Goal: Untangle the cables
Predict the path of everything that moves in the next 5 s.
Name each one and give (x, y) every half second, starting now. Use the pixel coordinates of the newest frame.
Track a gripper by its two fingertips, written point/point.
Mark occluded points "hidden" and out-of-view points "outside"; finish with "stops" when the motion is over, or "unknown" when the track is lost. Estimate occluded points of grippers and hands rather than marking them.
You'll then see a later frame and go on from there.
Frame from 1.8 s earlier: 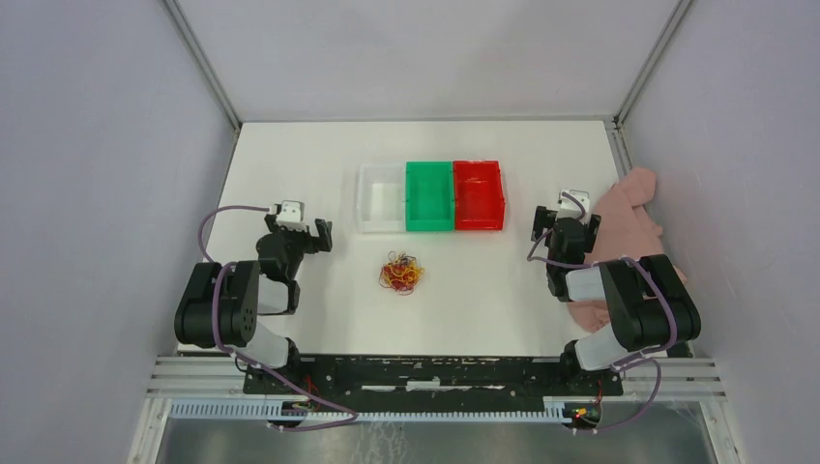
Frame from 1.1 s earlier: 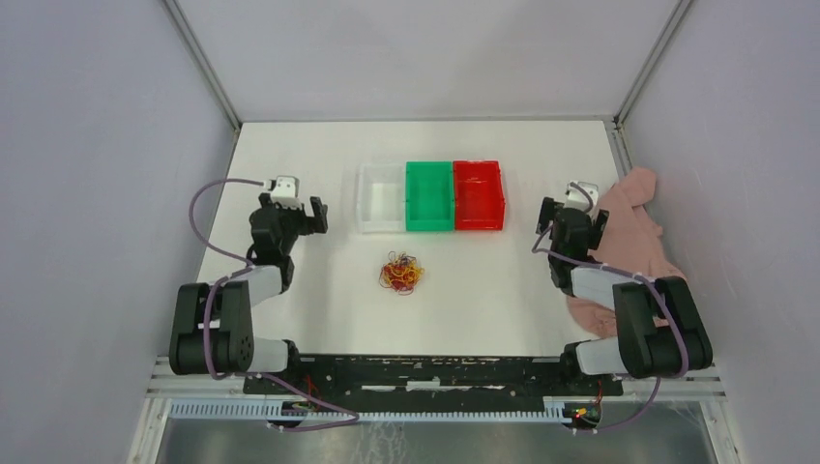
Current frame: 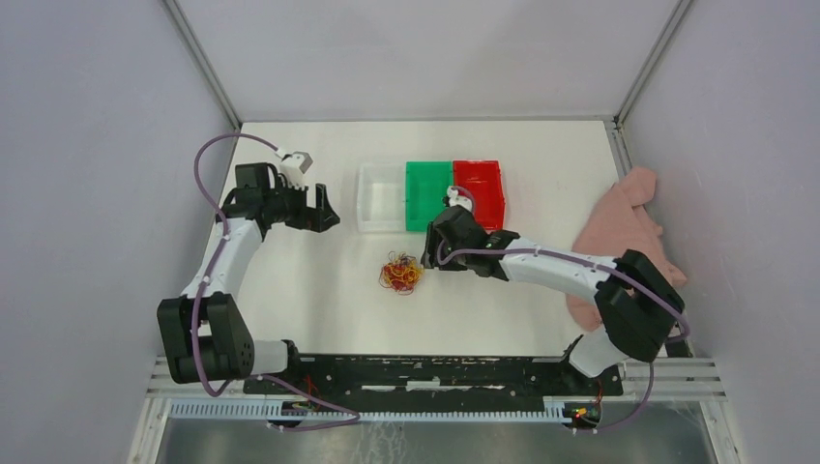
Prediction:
tangled multicolored cable bundle: (401, 273) (397, 272) (398, 272) (395, 272) (380, 277) (369, 283) (371, 285) (371, 286) (363, 280) (362, 280) (357, 278)
long yellow cable: (404, 273) (401, 272) (402, 271) (394, 267) (377, 269) (365, 274) (367, 275) (366, 276) (358, 271) (357, 269) (352, 267)
short yellow cable: (404, 273) (401, 272) (402, 272) (394, 271) (377, 275) (365, 281) (367, 282) (367, 284) (359, 279) (358, 278) (353, 277)
robot's left gripper: (311, 213)/(338, 219) (310, 214)/(337, 222) (312, 214)/(339, 222) (322, 210)/(346, 223) (342, 224)/(362, 246) (347, 230)/(359, 250) (356, 247)/(359, 253) (358, 250)/(358, 250) (350, 246)/(350, 246) (351, 244)/(351, 244) (344, 236)/(344, 236)
robot's right gripper: (424, 258)/(442, 259) (415, 262)/(422, 263) (417, 260)/(417, 260) (401, 241)/(401, 241) (367, 234)/(367, 234) (358, 237)/(358, 237) (356, 240)/(356, 240) (354, 243)/(354, 243) (361, 248)/(369, 249) (369, 257)/(382, 250) (359, 262)/(373, 250)

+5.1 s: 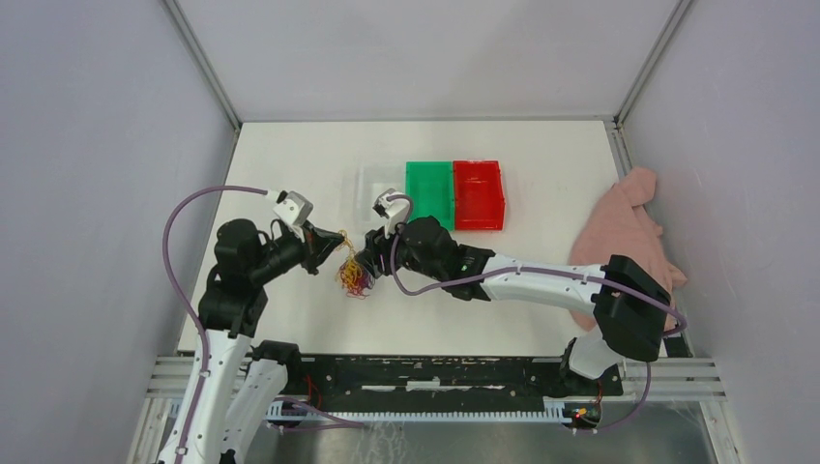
tangled multicolored cable bundle: (355, 277) (355, 279) (356, 279) (357, 279) (355, 280) (364, 282) (388, 269) (372, 286) (364, 287) (358, 298) (359, 290)
long yellow cable: (350, 265) (350, 268) (351, 269) (352, 270) (350, 270) (360, 265) (379, 254) (362, 259) (352, 261) (345, 264) (340, 267)
short yellow cable: (351, 276) (351, 278) (353, 279) (354, 279) (351, 279) (361, 285) (375, 288) (356, 294) (354, 306) (362, 319) (362, 316)
robot's left gripper: (343, 235)/(343, 235) (343, 240)/(343, 240) (341, 242)/(341, 242) (342, 244)/(342, 244) (342, 242)/(342, 242) (345, 248)/(345, 248) (334, 241)/(355, 270) (344, 239)/(358, 265) (355, 257)/(359, 265) (354, 252)/(363, 277) (362, 252)/(362, 252)
robot's right gripper: (356, 256)/(370, 245) (350, 248)/(363, 238) (344, 255)/(359, 242) (352, 256)/(365, 246) (348, 243)/(353, 240) (368, 232)/(368, 232) (378, 227)/(378, 227) (360, 228)/(360, 228) (348, 233)/(348, 233) (347, 229)/(347, 229) (336, 238)/(336, 237)

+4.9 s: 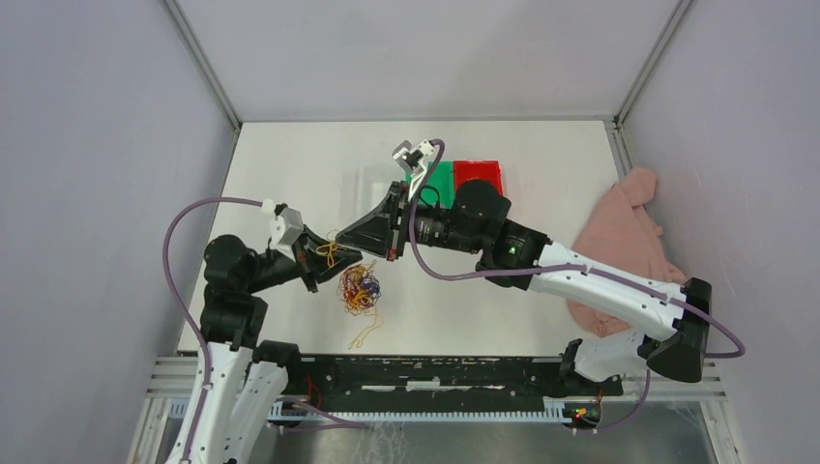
long yellow cable: (340, 267) (342, 267) (338, 260) (333, 252) (334, 234) (332, 219) (328, 215) (325, 201) (308, 170) (291, 151) (273, 132)
short yellow cable: (363, 315) (361, 318) (365, 309) (348, 303) (351, 304) (342, 300) (346, 293) (345, 291) (349, 272) (351, 261) (355, 250)
robot's left gripper: (361, 253)/(361, 253) (361, 246)/(361, 246) (360, 241)/(360, 241) (359, 227)/(359, 227) (354, 204)/(354, 204) (349, 176)/(349, 176) (345, 168)/(345, 168) (343, 156)/(343, 156) (324, 113)/(324, 113) (285, 65)/(285, 65) (259, 32)/(259, 32)
robot's right gripper: (336, 237)/(336, 237) (369, 266)/(380, 250) (345, 261)/(352, 246) (330, 264)/(332, 261) (349, 266)/(352, 263) (356, 269)/(368, 261) (383, 248)/(402, 227) (324, 237)/(337, 217) (325, 248)/(336, 237) (344, 267)/(353, 261) (356, 264)/(356, 264)

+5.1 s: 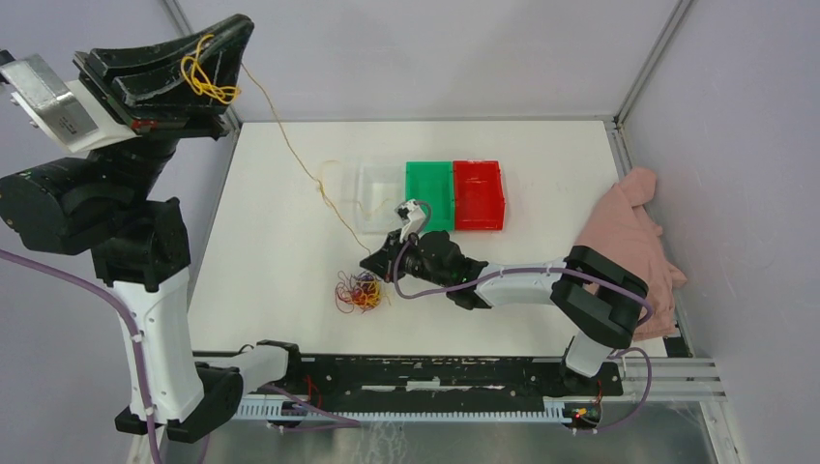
tangled multicolored cable bundle: (360, 292) (376, 291) (381, 290) (394, 292) (403, 295) (411, 297) (412, 297) (410, 297) (414, 298) stops
long yellow cable: (268, 132) (236, 108) (287, 128) (341, 146) (372, 154) (382, 166) (387, 181) (388, 195) (388, 204) (387, 213) (386, 217)
short yellow cable: (366, 244) (402, 247) (413, 250) (429, 260) (447, 266) (449, 267) (451, 267) (450, 265) (452, 265) stops
robot's left gripper: (245, 15)/(245, 15) outside (280, 43)/(280, 43) (343, 97)/(343, 97) (379, 118)/(379, 118) (384, 135)/(384, 135) (386, 181)/(386, 181) (373, 187)/(377, 190) (370, 194)/(381, 203) (373, 188)/(389, 203) (385, 204)/(391, 225)
robot's right gripper: (362, 261)/(362, 261) (385, 266)/(385, 266) (393, 269)/(393, 269) (411, 286)/(411, 286) (419, 284)/(419, 284) (429, 282)/(429, 282) stops

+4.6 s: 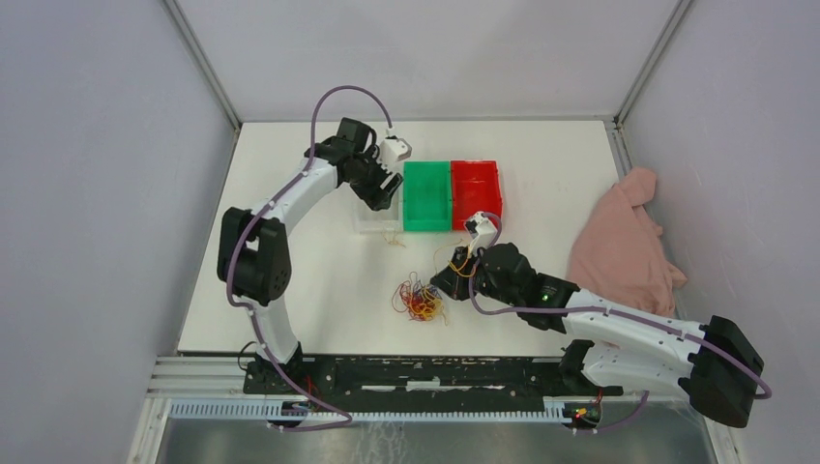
long yellow cable: (387, 215) (386, 218) (386, 220) (385, 219) (384, 208) (380, 194) (384, 198) (379, 199) stops
short yellow cable: (456, 265) (459, 265) (463, 265) (471, 265) (470, 265) (471, 265) (475, 265) (473, 265) (470, 265) (466, 265) (459, 265)
robot's left gripper: (374, 188)/(389, 206) (394, 225)/(396, 245) (394, 246)/(391, 265) (392, 256)/(390, 262) (403, 212)/(403, 212) (393, 175)/(393, 175) (393, 178)/(399, 185) (392, 160)/(412, 185) (338, 141)/(365, 157) (334, 170)/(352, 179) (349, 168)/(361, 175)

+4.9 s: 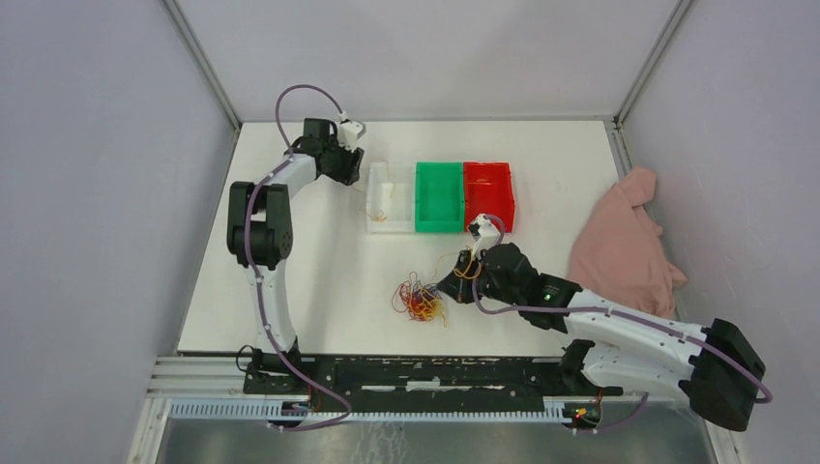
long yellow cable: (375, 201) (375, 190) (376, 180) (388, 195) (388, 203) (388, 205) (387, 206) (385, 207) (385, 207) (384, 205) (383, 200)
short yellow cable: (463, 265) (450, 265) (439, 265) (445, 255) (446, 241) (436, 213) (422, 194) (399, 251) (377, 280) (363, 299) (365, 299)
robot's left gripper: (346, 170)/(360, 178) (357, 173)/(357, 173) (357, 137)/(357, 137) (388, 163)/(388, 163) (373, 172)/(373, 172) (369, 169)/(369, 169) (372, 175)/(372, 175) (372, 176)/(372, 176) (375, 176)/(375, 176) (376, 160)/(376, 160) (373, 167)/(373, 167)
robot's right gripper: (438, 285)/(438, 285) (420, 300)/(437, 294) (441, 302)/(462, 290) (439, 286)/(459, 277) (431, 273)/(450, 268) (417, 211)/(434, 211) (403, 199)/(421, 202) (431, 279)/(456, 271) (458, 279)/(485, 257) (440, 240)/(469, 225) (411, 151)/(437, 152)

